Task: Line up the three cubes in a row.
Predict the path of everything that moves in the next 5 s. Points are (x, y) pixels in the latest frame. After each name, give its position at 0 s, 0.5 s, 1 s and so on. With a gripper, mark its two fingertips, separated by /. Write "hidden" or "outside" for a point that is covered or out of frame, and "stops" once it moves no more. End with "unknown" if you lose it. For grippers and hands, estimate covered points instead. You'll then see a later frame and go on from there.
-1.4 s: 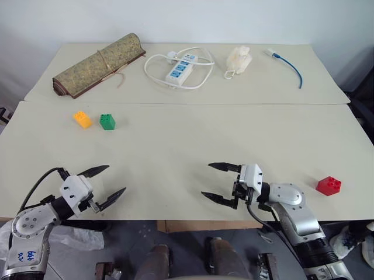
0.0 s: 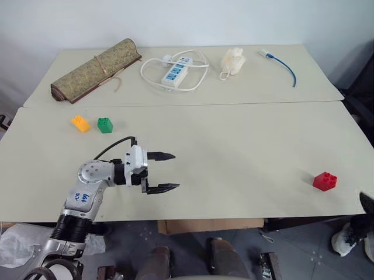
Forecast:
red block: (325, 181) (331, 186) (329, 184) (276, 166) (216, 163) (206, 168) (205, 169) (205, 169) (205, 169) (206, 168) (209, 168)
green block: (105, 125) (110, 122) (108, 123) (104, 124) (105, 123) (104, 122) (104, 123) (105, 123) (107, 122) (109, 121) (132, 142)
yellow block: (81, 124) (87, 120) (83, 121) (78, 122) (79, 121) (79, 120) (78, 121) (80, 120) hidden (83, 119) (88, 118)
left gripper: (175, 156)/(180, 184) (176, 154)/(181, 181) (174, 152)/(178, 178) (160, 158)/(166, 183) (138, 168)/(149, 190) (133, 171)/(146, 193) (96, 165)/(118, 180) (85, 144)/(112, 150) (88, 120)/(115, 120) (99, 116)/(117, 115) (128, 137)/(136, 145)
right gripper: (373, 181)/(361, 192) (344, 169)/(335, 169) (335, 172)/(323, 180) (280, 161)/(271, 172) (220, 156)/(217, 170) (208, 160)/(208, 175) (220, 146)/(219, 173) (227, 143)/(223, 173) (228, 147)/(221, 177) (226, 151)/(218, 180) (238, 151)/(227, 180)

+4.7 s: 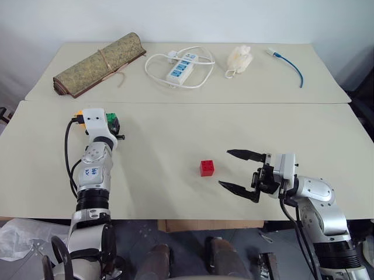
green block: (110, 121) (146, 157) (159, 165) (166, 167) (171, 168) (175, 168) (174, 168) (172, 169) stops
yellow block: (83, 119) (92, 117) (88, 118) (84, 119) (85, 119) (90, 117) (88, 118) (85, 119) (93, 114) (109, 113) (127, 139)
left gripper: (103, 118)/(116, 117) (144, 149)/(150, 163) (150, 153)/(156, 171) (147, 149)/(154, 172) (113, 152)/(128, 170) (33, 184)/(63, 177) (53, 153)/(79, 146) (70, 124)/(94, 118) (83, 112)/(102, 108) (100, 109)/(112, 110) (123, 133)/(129, 140)
right gripper: (226, 151)/(218, 181) (245, 150)/(233, 179) (245, 155)/(234, 185) (243, 160)/(237, 192) (237, 155)/(231, 189) (228, 135)/(217, 169) (228, 138)/(218, 171) (226, 141)/(217, 174) (228, 145)/(219, 177) (233, 148)/(223, 179) (241, 152)/(231, 183)

